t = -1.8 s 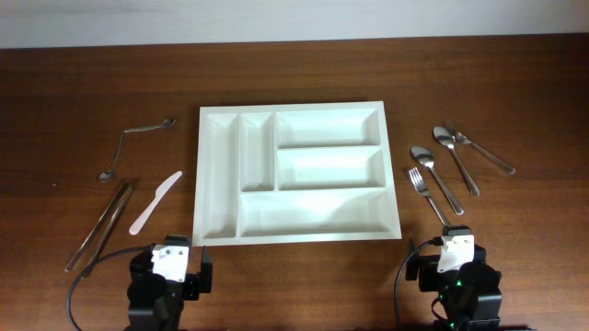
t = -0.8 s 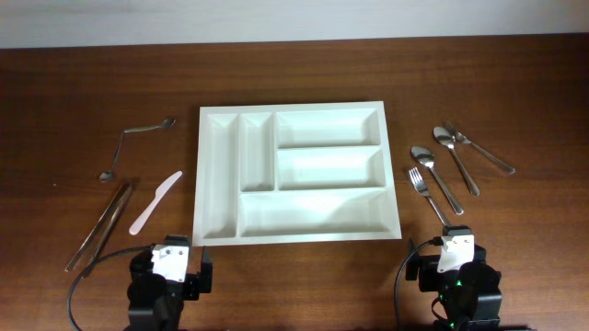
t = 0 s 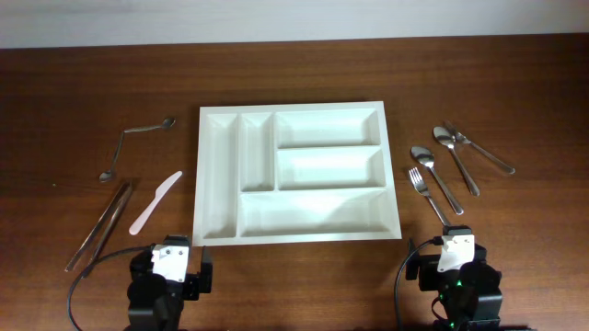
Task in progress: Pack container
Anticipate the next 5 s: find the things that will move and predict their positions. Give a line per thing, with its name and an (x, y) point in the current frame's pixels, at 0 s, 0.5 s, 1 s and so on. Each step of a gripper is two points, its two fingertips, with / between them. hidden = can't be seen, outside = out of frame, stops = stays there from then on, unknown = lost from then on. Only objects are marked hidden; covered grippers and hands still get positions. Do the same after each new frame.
robot's right gripper: (410, 240)/(456, 237) (402, 213)/(443, 208) (417, 216)/(467, 208) (426, 208)/(482, 203) (424, 172)/(473, 172) (433, 175)/(478, 179) (415, 208)/(456, 217) (413, 206)/(453, 209) (409, 208)/(447, 204) (406, 208)/(443, 205) (411, 207)/(440, 205)

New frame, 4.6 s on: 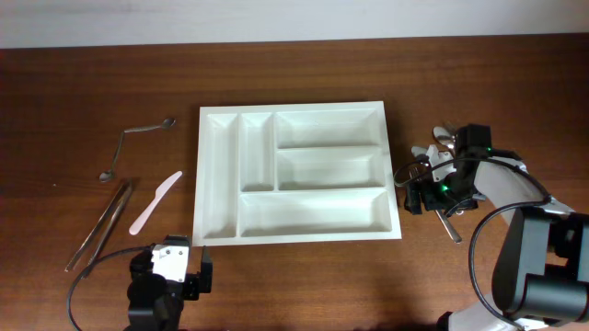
metal fork: (434, 204) (434, 204) (434, 204) (435, 204) (435, 204) (434, 203) (434, 199) (438, 184) (434, 170) (393, 164) (352, 158)
robot's right gripper: (406, 208)/(443, 205) (412, 207)/(439, 205) (416, 207)/(437, 206) (424, 209)/(447, 208) (428, 209)/(444, 209) (432, 208)/(434, 208) (432, 208)/(432, 208) (431, 204)/(431, 204) (437, 171)/(438, 171) (403, 148)/(403, 148) (350, 157)/(351, 156)

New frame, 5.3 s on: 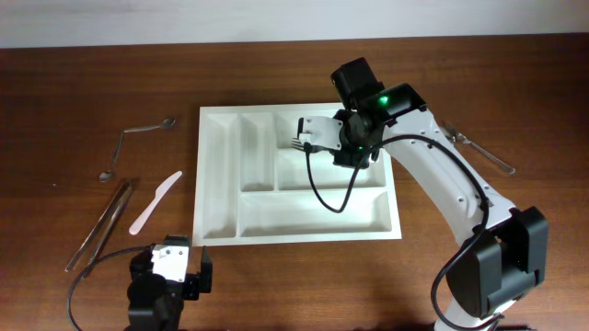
metal fork: (335, 150) (333, 138) (332, 128) (340, 126) (340, 131) (329, 143) stops
robot's right gripper: (334, 153)/(334, 153) (326, 147)/(326, 147) (328, 126)/(328, 125) (334, 127)/(334, 127) (332, 133)/(332, 128) (328, 128)/(331, 111) (343, 124)/(370, 90) (412, 119)/(449, 109) (426, 158)/(458, 158) (419, 175)/(449, 175) (426, 158)/(455, 154)

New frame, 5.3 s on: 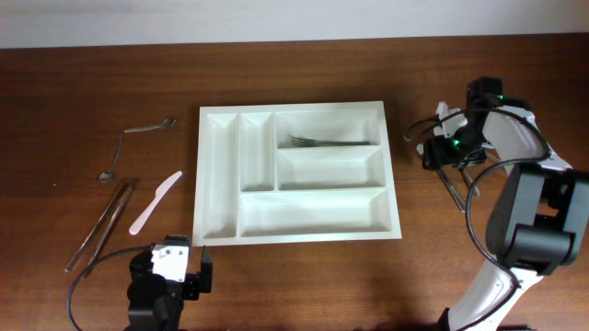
large metal spoon: (442, 176) (442, 176) (442, 176) (441, 176) (439, 176) (438, 170) (432, 146) (373, 133) (340, 147) (335, 167) (329, 168)
robot's right gripper: (425, 165)/(452, 162) (426, 168)/(447, 166) (425, 171)/(445, 169) (431, 169)/(439, 168) (435, 169)/(435, 169) (436, 164)/(436, 164) (430, 136)/(431, 136) (366, 131)/(366, 130) (333, 145)/(333, 145) (330, 169)/(330, 168) (324, 169)/(324, 169)

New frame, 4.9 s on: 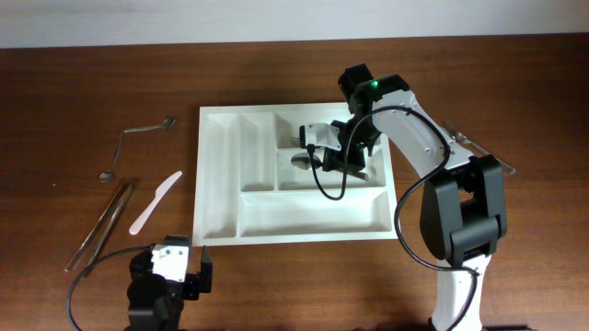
large metal spoon: (329, 167) (329, 171) (329, 175) (329, 179) stops
robot's right gripper: (324, 169)/(324, 169) (324, 175)/(324, 174) (325, 180)/(324, 176) (324, 181)/(323, 172) (321, 133)/(324, 123) (369, 118)/(405, 96) (428, 137)/(464, 133) (429, 138)/(462, 134) (427, 148)/(459, 144) (446, 153)/(473, 153) (445, 152)/(469, 152)

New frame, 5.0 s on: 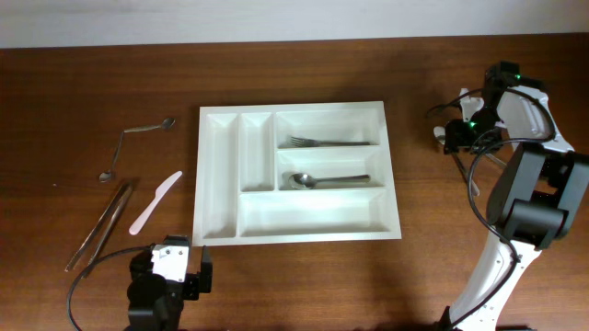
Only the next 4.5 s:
large metal spoon: (456, 159) (457, 158) (455, 157) (451, 154) (449, 153) (445, 153) (449, 136) (446, 119) (417, 106) (375, 98)
robot's right gripper: (445, 152)/(469, 152) (445, 148)/(469, 145) (447, 146)/(457, 145) (441, 145)/(451, 144) (439, 147)/(449, 146) (442, 147)/(442, 147) (445, 133)/(445, 133) (444, 117)/(444, 117) (416, 92)/(416, 92) (356, 100)/(356, 100)

